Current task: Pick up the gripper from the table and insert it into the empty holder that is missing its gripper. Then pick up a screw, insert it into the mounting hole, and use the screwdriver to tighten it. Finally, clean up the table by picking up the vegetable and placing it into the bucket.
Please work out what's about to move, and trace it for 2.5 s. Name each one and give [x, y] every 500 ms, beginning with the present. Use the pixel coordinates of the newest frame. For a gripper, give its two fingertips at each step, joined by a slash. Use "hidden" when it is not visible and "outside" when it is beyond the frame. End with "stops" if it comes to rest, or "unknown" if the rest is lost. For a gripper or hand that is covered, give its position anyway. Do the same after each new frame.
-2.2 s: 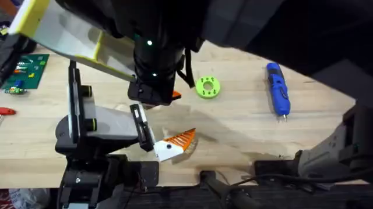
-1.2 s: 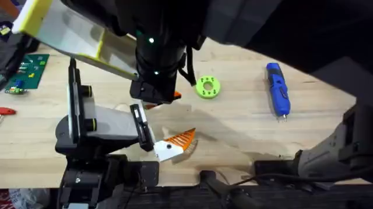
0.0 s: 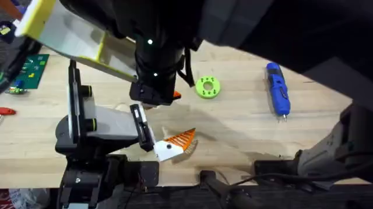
right gripper: [152, 102]/[154, 90] [151, 108]/[155, 85] [150, 114]/[156, 80] [150, 118]/[157, 76] [150, 118]/[157, 75] [157, 117]/[166, 73]

